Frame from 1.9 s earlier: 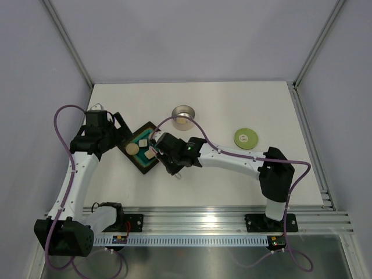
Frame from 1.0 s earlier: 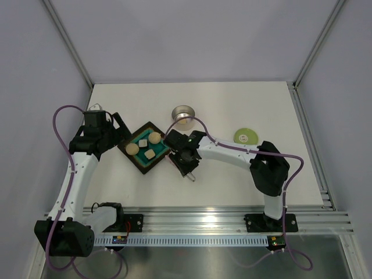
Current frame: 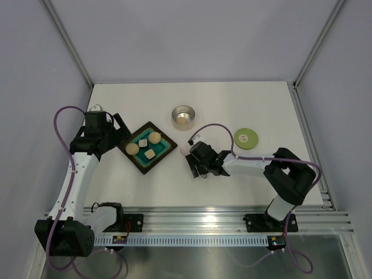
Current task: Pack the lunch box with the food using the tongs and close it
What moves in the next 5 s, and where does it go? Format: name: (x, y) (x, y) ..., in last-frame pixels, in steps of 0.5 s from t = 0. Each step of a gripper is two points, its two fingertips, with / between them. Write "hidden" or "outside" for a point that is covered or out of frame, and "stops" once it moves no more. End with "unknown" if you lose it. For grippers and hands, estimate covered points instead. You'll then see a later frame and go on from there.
pink-tipped metal tongs: (195, 163) (196, 163) (198, 163) (187, 156) (175, 156) (168, 158) (166, 159) (164, 159) (162, 159) (159, 159) (158, 158)
robot's right gripper: (194, 171)/(207, 165) (194, 171)/(206, 165) (195, 170)/(198, 168) (188, 161)/(191, 160) (176, 162)/(179, 159) (171, 163)/(174, 161) (168, 165)/(173, 161) (167, 165)/(173, 160) (164, 165)/(170, 160) (161, 164)/(167, 160) (160, 160)/(165, 157)

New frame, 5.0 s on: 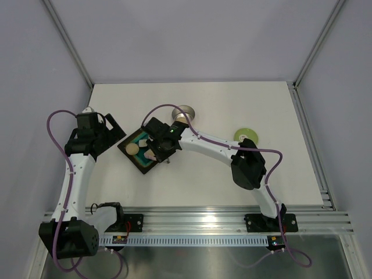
pink-tipped metal tongs: (158, 158) (158, 156) (169, 133) (179, 122) (186, 119) (183, 120) stops
beige-topped square food piece: (150, 154) (150, 152) (163, 129) (174, 118) (182, 115) (181, 115) (181, 115) (181, 115) hidden hidden hidden
robot's right gripper: (160, 160)/(165, 157) (160, 158)/(165, 155) (170, 138)/(175, 135) (189, 116)/(194, 114) (188, 121)/(193, 119) (182, 119)/(191, 116) (181, 117)/(190, 115) (182, 125)/(194, 122) (183, 127)/(191, 125) stops

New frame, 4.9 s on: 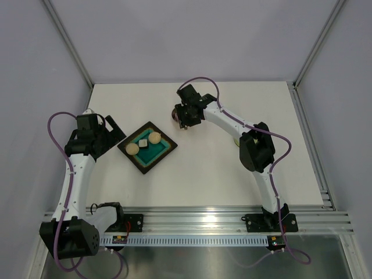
pink-tipped metal tongs: (181, 120) (182, 119) (184, 118) (187, 114) (184, 118) (174, 141) (170, 147) (166, 147) (162, 145) (159, 143) (159, 143)
robot's right gripper: (181, 128)/(189, 125) (183, 127)/(188, 126) (186, 125)/(190, 124) (186, 120)/(191, 119) (188, 123)/(192, 122) (176, 149)/(180, 147) (172, 155)/(176, 152) (170, 156)/(174, 154) (167, 155)/(172, 152) (164, 154)/(169, 151) (164, 153)/(168, 151)

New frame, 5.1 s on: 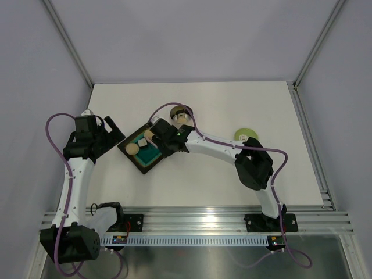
pink-tipped metal tongs: (159, 143) (159, 142) (162, 133) (187, 118) (188, 120) (188, 124) (188, 124) (188, 124) (188, 124) (191, 123) (191, 120)
round beige bun: (151, 134) (149, 133) (154, 123) (182, 108) (183, 110) (184, 114) stops
robot's right gripper: (164, 153)/(168, 150) (165, 151)/(169, 148) (169, 143)/(173, 141) (191, 127)/(195, 126) (192, 129)/(196, 128) (193, 135)/(198, 134) (193, 136)/(197, 134) (192, 135)/(197, 134) (192, 135)/(197, 133) (191, 126)/(196, 124) (191, 123)/(195, 121)

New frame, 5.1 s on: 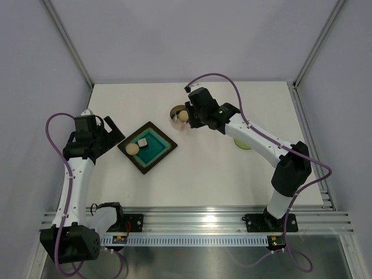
pink-tipped metal tongs: (191, 120) (193, 115) (208, 127) (214, 145) (210, 148) (208, 147) (209, 143) (207, 129) (197, 125) (198, 123) (196, 120)
robot's right gripper: (191, 122)/(195, 120) (192, 111)/(197, 110) (206, 125)/(210, 124) (214, 152)/(217, 151) (210, 161)/(214, 160) (204, 158)/(213, 156) (208, 154)/(211, 154) (203, 131)/(207, 130) (197, 131)/(200, 130) (199, 131)/(202, 130) (197, 128)/(200, 128)

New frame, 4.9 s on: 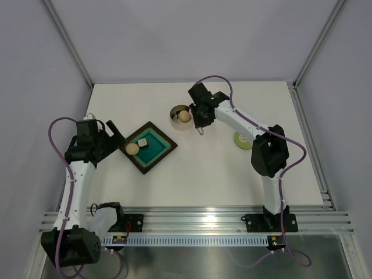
pink-tipped metal tongs: (197, 120) (191, 124) (190, 123) (191, 119) (189, 123) (186, 125) (185, 122) (191, 118) (193, 120) (220, 114) (221, 114)
robot's right gripper: (197, 127)/(200, 127) (191, 130)/(194, 130) (190, 125)/(193, 124) (191, 124)/(194, 123) (191, 131)/(194, 130) (186, 132)/(189, 131) (187, 129)/(190, 128) (191, 123)/(194, 123) (193, 125)/(196, 124) (220, 120)/(223, 120) (220, 120)/(223, 120)

